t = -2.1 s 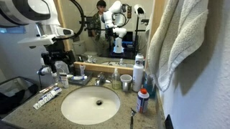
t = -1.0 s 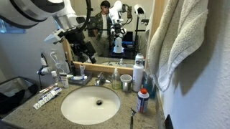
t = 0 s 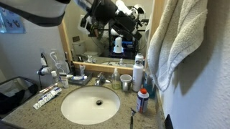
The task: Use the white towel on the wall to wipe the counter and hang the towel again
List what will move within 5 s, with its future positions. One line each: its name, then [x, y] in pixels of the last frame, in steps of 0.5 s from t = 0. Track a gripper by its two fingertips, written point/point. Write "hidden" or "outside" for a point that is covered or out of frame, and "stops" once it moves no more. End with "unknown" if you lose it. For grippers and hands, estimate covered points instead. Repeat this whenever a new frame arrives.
white towel: [176, 38] [176, 38] [176, 38] [181, 40] [186, 43] [179, 40] [168, 36] [150, 28] [135, 35] [122, 46] [100, 54]
gripper: [140, 38]/[131, 39] [166, 13]/[155, 16] outside outside outside outside outside outside outside outside [102, 18]/[101, 18]

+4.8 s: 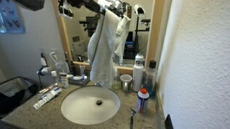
white towel: [103, 50] [95, 59] [75, 64] [61, 86] [53, 100] [45, 111] [46, 113] [47, 114] [49, 117] stops
gripper: [107, 14]/[107, 14] [91, 21]/[91, 21] [73, 37]/[73, 37] [54, 58]/[54, 58] [33, 77]/[33, 77] [37, 95]/[36, 95] [42, 103]/[42, 102] [47, 99]/[46, 99] [57, 115]/[57, 115] [64, 126]/[64, 126] [54, 116]/[54, 115]

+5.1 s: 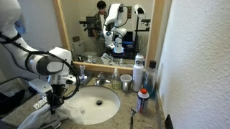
white towel: [50, 117] [50, 115] [52, 112] [55, 109] [54, 110] [52, 113] [50, 117] [55, 120] [66, 123] [74, 124] [80, 123]
gripper: [53, 113]/[53, 113] [47, 107]/[46, 107] [49, 102]/[49, 102] [57, 96]/[56, 95] [53, 101]/[53, 101] [48, 106]/[48, 106] [42, 116]/[42, 116] [52, 123]/[52, 123] outside outside outside

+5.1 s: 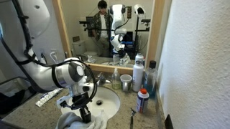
white towel: [82, 122] [85, 115] [103, 89] [120, 63] [132, 44] [144, 36] [162, 32] [182, 37] [177, 39] stops
gripper: outside [95, 103]/[95, 103] [108, 61]/[108, 62] [121, 16]/[121, 16] outside outside outside outside outside outside outside

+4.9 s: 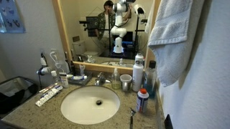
white towel: [175, 39] [178, 40] [169, 41] [174, 42] [181, 42] [188, 43] [181, 47] [182, 52] [179, 54] stops
gripper: outside outside outside outside outside outside outside outside outside outside outside/[139, 7]

